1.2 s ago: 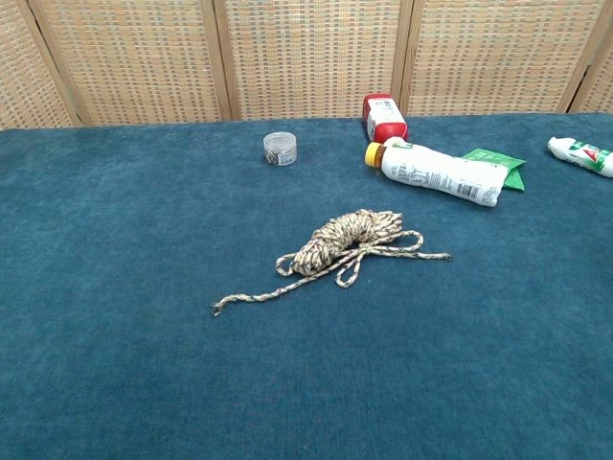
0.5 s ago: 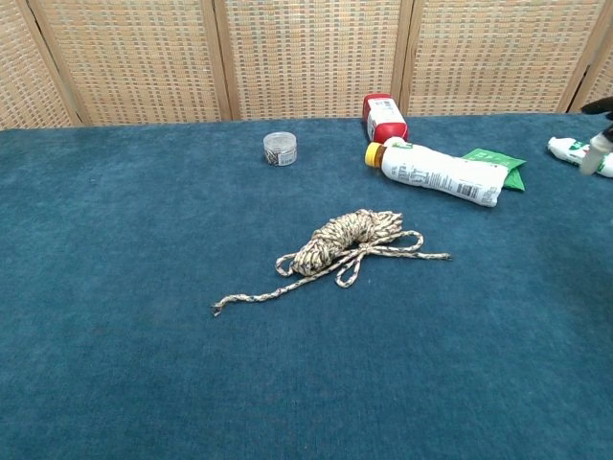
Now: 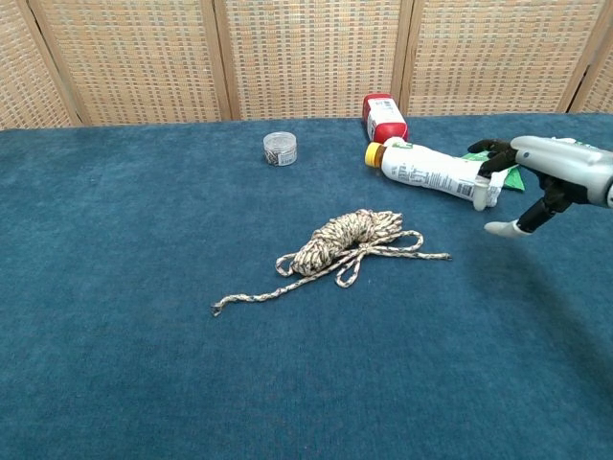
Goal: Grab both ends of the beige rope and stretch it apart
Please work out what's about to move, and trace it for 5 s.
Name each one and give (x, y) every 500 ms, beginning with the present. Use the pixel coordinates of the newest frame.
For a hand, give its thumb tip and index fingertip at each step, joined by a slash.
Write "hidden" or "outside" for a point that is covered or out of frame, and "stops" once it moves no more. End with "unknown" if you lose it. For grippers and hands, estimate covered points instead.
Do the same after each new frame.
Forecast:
left hand: outside outside outside outside outside outside outside (63, 290)/(108, 220) (164, 302)/(192, 259) (203, 308)/(222, 278) (220, 315)/(234, 293)
right hand: (487, 227)/(479, 208) (453, 249)/(447, 233) (443, 259)/(438, 245) (441, 261)/(437, 248) (443, 264)/(441, 254) (441, 261)/(441, 255) (439, 255)/(438, 249) (433, 258)/(432, 251) (430, 263)/(428, 255) (430, 266)/(429, 260) (429, 268)/(427, 262)

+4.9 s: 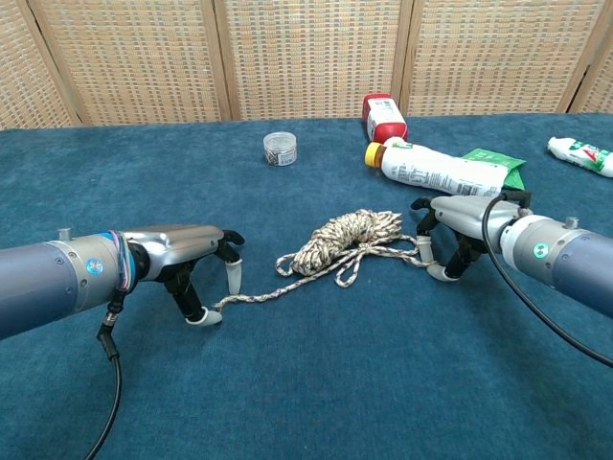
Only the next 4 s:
beige rope bundle: (343, 247) (343, 247) (343, 247) (341, 247) (335, 244) (318, 233) (321, 235) (318, 222) (319, 234)
left hand: (219, 317)/(235, 292) (220, 308)/(230, 294) (220, 308)/(227, 296) (216, 302)/(220, 295) (189, 278)/(192, 272) (85, 199)/(89, 195) (44, 182)/(48, 178) (25, 183)/(29, 179) (18, 189)/(34, 130)
right hand: (429, 268)/(427, 262) (429, 268)/(427, 262) (429, 268)/(427, 262) (428, 268)/(427, 262) (434, 264)/(433, 258) (466, 244)/(465, 238) (524, 216)/(523, 209) (561, 210)/(560, 204) (575, 208)/(560, 142)

